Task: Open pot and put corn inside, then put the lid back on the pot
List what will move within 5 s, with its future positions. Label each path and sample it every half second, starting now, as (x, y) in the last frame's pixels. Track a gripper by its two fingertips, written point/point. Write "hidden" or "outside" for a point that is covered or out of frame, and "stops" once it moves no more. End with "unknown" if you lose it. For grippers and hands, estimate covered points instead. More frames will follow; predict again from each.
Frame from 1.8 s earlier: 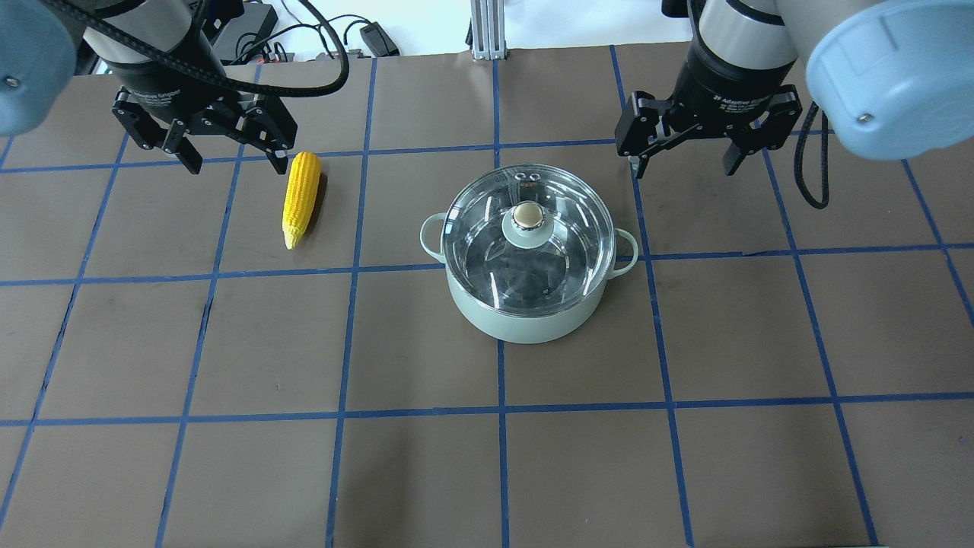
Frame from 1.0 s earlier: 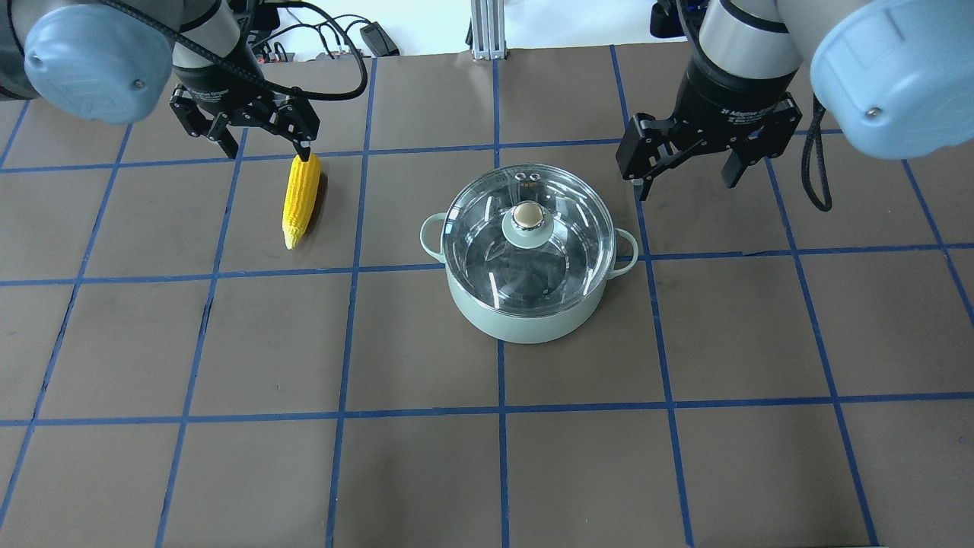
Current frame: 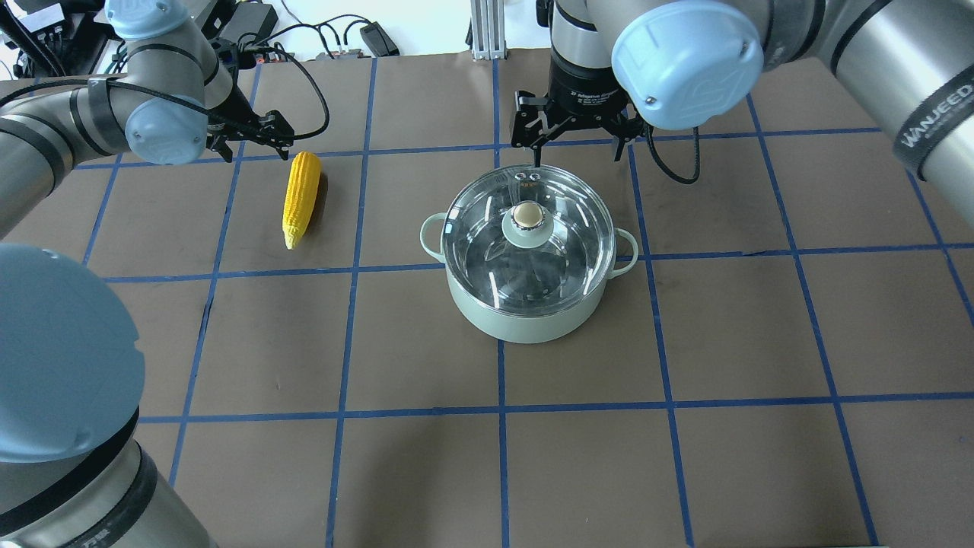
yellow corn cob: (301, 199) (301, 199) (301, 200) (301, 202) (297, 189) (290, 181) (286, 186) (296, 182) (316, 177) (382, 187) (466, 224)
glass lid with knob: (528, 237) (528, 237) (528, 237) (528, 237) (528, 237) (528, 237) (528, 237) (538, 231) (564, 224) (654, 221) (719, 234)
robot's left gripper: (234, 158)/(285, 155) (265, 174)/(314, 174) (285, 183)/(330, 184) (295, 185)/(322, 185) (298, 172)/(314, 172) (289, 160)/(306, 160) (286, 168)/(304, 168) (298, 158)/(316, 158) (311, 153)/(331, 153) (382, 158)/(402, 159) (472, 206)/(494, 206)
robot's right gripper: (537, 165)/(609, 161) (508, 176)/(576, 170) (494, 193)/(558, 189) (492, 192)/(554, 189) (489, 210)/(549, 210) (500, 227)/(557, 226) (503, 226)/(543, 225) (508, 225)/(542, 224) (542, 202)/(580, 200) (633, 191)/(675, 189) (699, 204)/(745, 199)

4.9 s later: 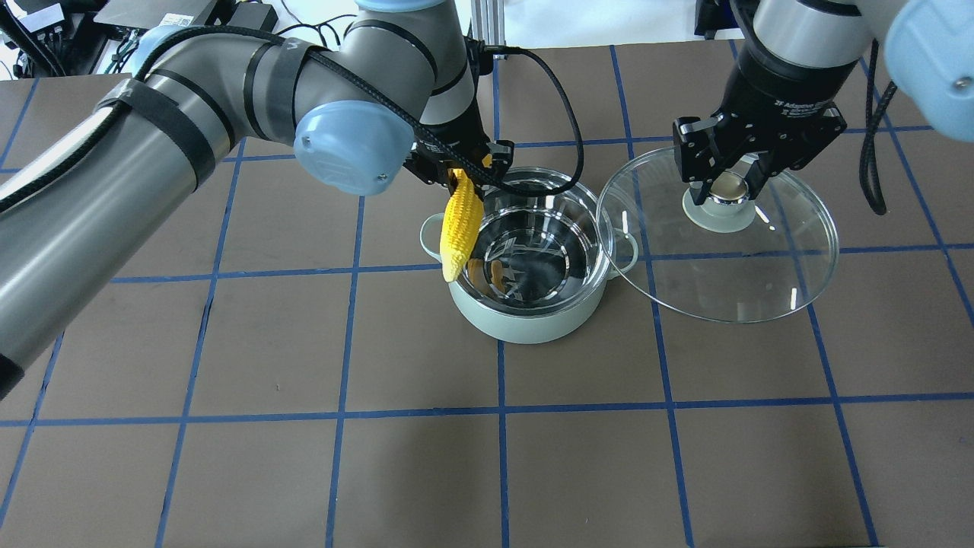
yellow corn cob: (461, 221) (483, 233) (505, 246) (521, 254) stops
glass lid with knob: (717, 233) (728, 237) (739, 241) (749, 243) (754, 240) (755, 239) (753, 239) (719, 238) (635, 235) (550, 232) (525, 236)
robot's left gripper: (457, 193)/(478, 194) (492, 231)/(513, 230) (508, 227)/(528, 225) (512, 233)/(537, 231) (498, 215)/(557, 210) (459, 181)/(527, 177) (338, 121)/(407, 110) (269, 115)/(344, 107) (206, 110)/(285, 108) (183, 139)/(264, 137) (183, 146)/(263, 145)
robot's right gripper: (692, 200)/(737, 196) (706, 227)/(752, 222) (718, 217)/(763, 208) (723, 212)/(766, 202) (729, 210)/(773, 200) (731, 210)/(774, 200) (728, 209)/(772, 199) (727, 206)/(771, 197) (645, 186)/(687, 182) (514, 203)/(551, 202) (505, 220)/(541, 220)

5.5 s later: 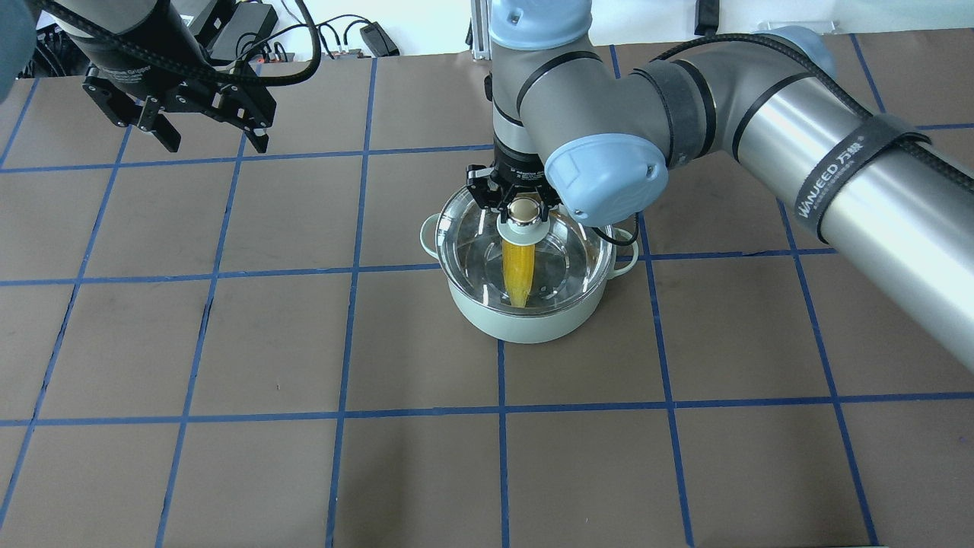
robot's right gripper: (504, 222)/(539, 220) (504, 223)/(539, 221) (504, 219)/(539, 217) (502, 214)/(536, 212) (496, 209)/(550, 207) (515, 187)/(592, 184) (567, 197)/(653, 191) (587, 187)/(674, 183) (644, 162)/(732, 161) (686, 166)/(773, 159) (701, 167)/(787, 156)

